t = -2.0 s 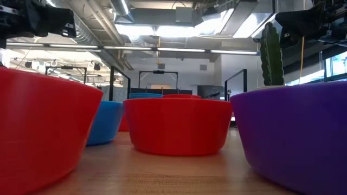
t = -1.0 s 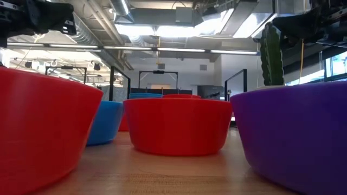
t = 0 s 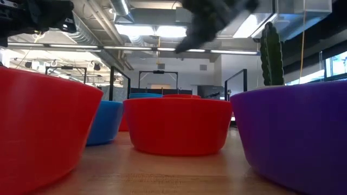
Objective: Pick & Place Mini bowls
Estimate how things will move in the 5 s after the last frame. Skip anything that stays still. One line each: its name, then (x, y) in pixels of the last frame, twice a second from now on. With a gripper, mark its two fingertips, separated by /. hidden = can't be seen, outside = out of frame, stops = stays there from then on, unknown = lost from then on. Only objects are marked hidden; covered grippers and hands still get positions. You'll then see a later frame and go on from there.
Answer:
small red bowl: (130, 119) (130, 119) (130, 119) (130, 119) (129, 106) hidden hidden (234, 6) (247, 36) (252, 34) (252, 36)
robot's right gripper: (168, 40)/(168, 41) (134, 82)/(130, 80) (128, 99)/(125, 94) (130, 115)/(127, 111) (127, 110)/(127, 110) (126, 21)/(126, 21) outside outside (241, 19)/(241, 20) (246, 21)/(246, 21) (246, 22)/(246, 22)

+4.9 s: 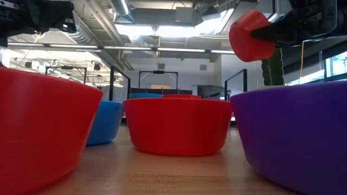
small red bowl: (252, 36) (252, 36) (230, 32) (210, 50) (191, 74) (183, 85) (182, 89) (182, 93) (181, 94) (177, 99) (177, 101)
robot's right gripper: (246, 22)/(246, 22) (246, 22)/(246, 22) (227, 21)/(227, 21) (181, 39)/(181, 39) (173, 75)/(173, 75) (175, 81)/(176, 81) (175, 87)/(175, 87) (173, 88)/(174, 88) (173, 88)/(174, 88) (172, 79)/(173, 80) (168, 71)/(171, 71)

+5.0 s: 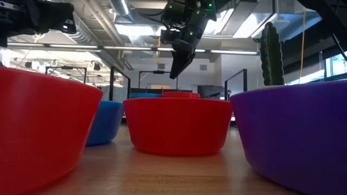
robot's right gripper: (168, 71)/(171, 71) (151, 6)/(151, 6) outside outside outside outside outside outside (247, 19)/(247, 19) (260, 5)/(258, 6) (341, 14)/(307, 31)

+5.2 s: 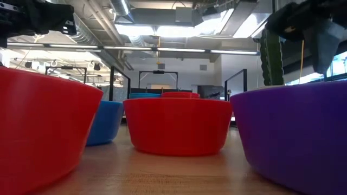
small purple bowl: hidden hidden hidden hidden (261, 5) (267, 25) (272, 38) (263, 45) (231, 21) (218, 40) (210, 71)
robot's right gripper: outside/(302, 51) (336, 98)/(292, 99) (322, 119)/(292, 116) (289, 114)/(289, 114) outside (278, 8)/(278, 8) (279, 27)/(279, 27) (272, 38)/(272, 38) (234, 7)/(234, 7) (200, 44)/(200, 44) (204, 79)/(204, 79)

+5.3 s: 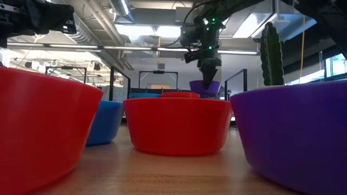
small purple bowl: (205, 89) (203, 92) (204, 92) (205, 93) (205, 96) (205, 99) (205, 103) stops
robot's right gripper: (204, 85)/(204, 85) (201, 87)/(201, 87) (202, 87)/(202, 87) (202, 90)/(202, 90) (202, 90)/(202, 90) (201, 94)/(201, 94) (200, 96)/(200, 96) (200, 88)/(201, 87) (162, 0)/(161, 3) outside outside

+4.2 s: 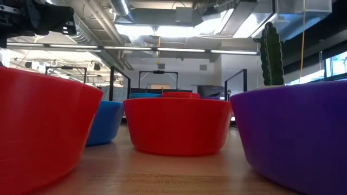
robot's left gripper: (71, 11)/(71, 11) (71, 11)/(71, 11) (71, 11)/(71, 11) (88, 26)/(88, 26) (81, 18)/(81, 18) (81, 17)/(81, 17) (81, 17)/(81, 17) (81, 17)/(81, 17) (94, 26)/(94, 26) (117, 43)/(114, 42) (105, 103)/(86, 102)
robot's right gripper: outside outside outside outside (278, 16)/(277, 16) (271, 35)/(271, 35) stops

